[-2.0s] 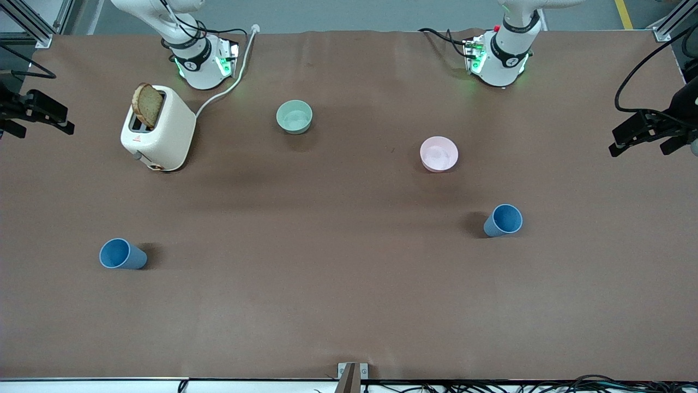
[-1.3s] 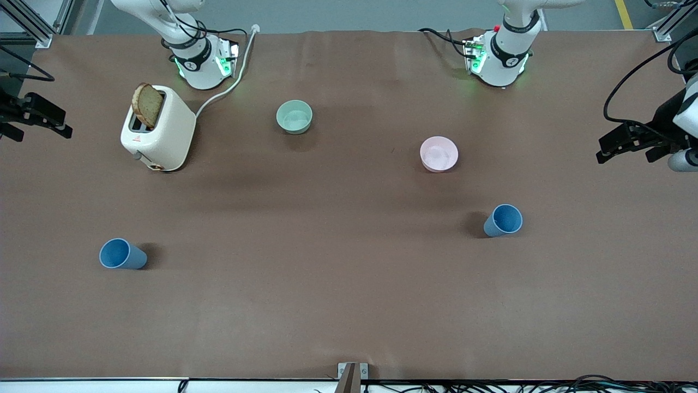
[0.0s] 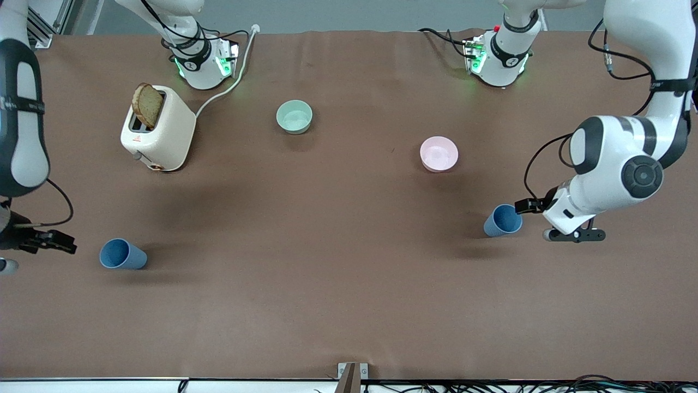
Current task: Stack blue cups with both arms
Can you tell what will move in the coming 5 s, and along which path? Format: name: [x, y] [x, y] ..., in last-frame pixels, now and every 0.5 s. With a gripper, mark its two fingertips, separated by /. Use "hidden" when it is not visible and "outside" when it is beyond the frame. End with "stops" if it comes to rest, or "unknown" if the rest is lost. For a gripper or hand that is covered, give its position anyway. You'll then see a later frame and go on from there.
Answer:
blue cup: [122, 254] [122, 254] [122, 254] [122, 254] [123, 253] [118, 250] [109, 234] [96, 196] [80, 161] [79, 160] [114, 169]
blue cup: [503, 221] [503, 221] [503, 221] [504, 222] [504, 222] hidden hidden hidden hidden [340, 196] [340, 196]
robot's left gripper: [520, 211]/[552, 211] [509, 221]/[539, 221] [506, 221]/[525, 221] [516, 223]/[517, 223] [527, 226]/[529, 227] [443, 215]/[445, 216] [382, 206]/[383, 207] [350, 199]/[351, 200] [351, 200]/[357, 205] [367, 201]/[395, 218] [514, 242]/[558, 250]
robot's right gripper: [36, 250]/[71, 250] [70, 260]/[100, 260] [90, 256]/[118, 257] [106, 256]/[114, 256] [109, 254]/[112, 254] [106, 254]/[107, 254] [94, 240]/[95, 240] [78, 194]/[80, 195] [62, 162]/[64, 162] [62, 161]/[64, 161] [96, 171]/[98, 171]

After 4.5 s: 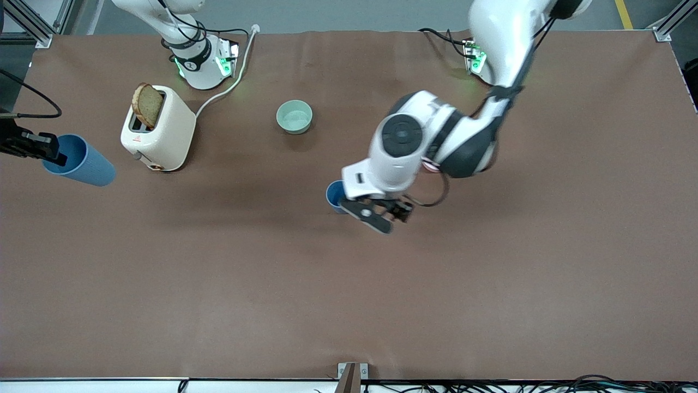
blue cup: [79, 159] [111, 169] [205, 180] [273, 185] [310, 186] [334, 184] [340, 185] [341, 193] stops
robot's left gripper: [365, 200]/[392, 217] [510, 242]/[553, 249] [613, 224]/[661, 221] [634, 185]/[680, 180] [619, 164]/[663, 160] [620, 168]/[664, 164] [616, 168]/[660, 164] [623, 166]/[668, 162] [621, 166]/[666, 162] stops
robot's right gripper: [62, 161]/[64, 161] [95, 171]/[96, 171] [188, 186]/[189, 186] [265, 185]/[267, 185] [298, 187]/[300, 187] [322, 183]/[323, 183] [325, 184]/[327, 185] [318, 186]/[332, 187] [248, 191]/[281, 196] [93, 166]/[130, 174] [4, 134]/[49, 138]

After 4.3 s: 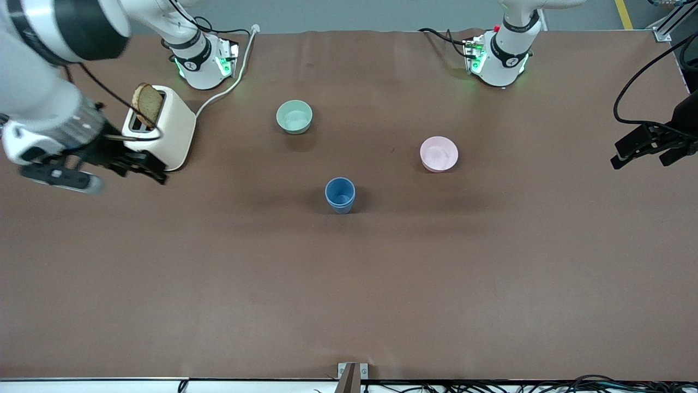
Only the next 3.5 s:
robot's right gripper: [126, 173]/[162, 180] [22, 146]/[65, 151] outside/[43, 127] [5, 118]/[52, 119] [10, 117]/[57, 117] [2, 127]/[51, 126] [1, 128]/[50, 128] unknown

